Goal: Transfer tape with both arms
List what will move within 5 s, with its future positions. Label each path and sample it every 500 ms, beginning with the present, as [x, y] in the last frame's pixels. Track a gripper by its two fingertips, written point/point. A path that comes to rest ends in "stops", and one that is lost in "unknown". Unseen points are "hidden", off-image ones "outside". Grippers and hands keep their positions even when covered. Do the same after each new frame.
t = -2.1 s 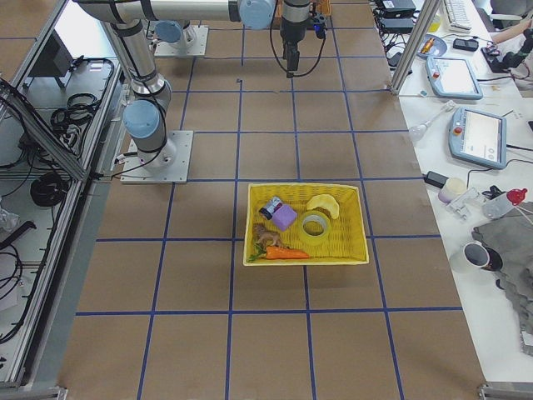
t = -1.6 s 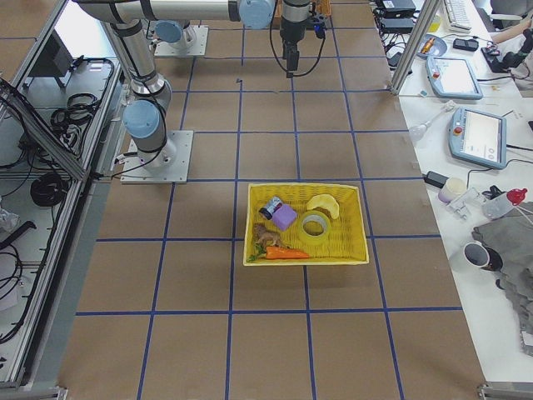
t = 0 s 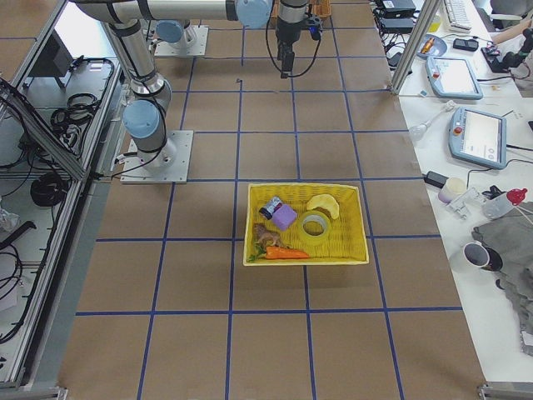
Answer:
yellow tape roll: [314, 227] [314, 227] [314, 227] [314, 227] [314, 227] [314, 227] [314, 227] [314, 227] [313, 212] [309, 168] [305, 125]
robot's right gripper: [280, 62]/[284, 78] [280, 62]/[283, 78] [279, 61]/[283, 77] [277, 59]/[281, 75] [296, 96]/[300, 115] [317, 181]/[323, 203] [311, 201]/[315, 223] [306, 205]/[309, 225] [306, 217]/[307, 222] [327, 188]/[328, 192] [328, 113]/[328, 117]

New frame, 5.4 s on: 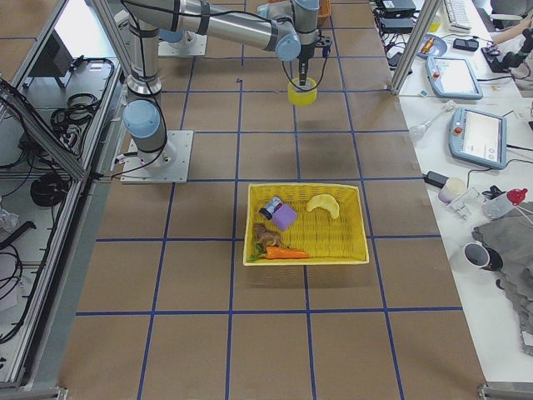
yellow tape roll: [302, 92] [274, 84] [268, 84] [265, 85] [263, 86] [263, 86] [264, 85] [273, 63] [283, 42] [290, 25] hidden
robot's left gripper: outside outside outside outside [277, 11]/[284, 20] [261, 54]/[269, 65] [256, 69]/[264, 81] [260, 80]/[263, 85] [276, 56]/[277, 59] [292, 10]/[291, 12] outside
robot's right gripper: [302, 82]/[302, 85] [274, 74]/[273, 78] [266, 76]/[264, 80] [279, 66]/[276, 79] [293, 77]/[292, 93] [281, 75]/[280, 91] [283, 68]/[282, 84] [283, 64]/[283, 80] [281, 60]/[281, 75] stops

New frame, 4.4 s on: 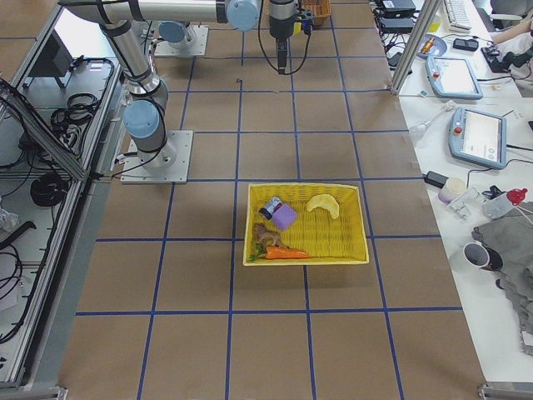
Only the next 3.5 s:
robot's left gripper: [289, 18]/[289, 21] outside [296, 2]/[295, 4] outside outside outside outside outside

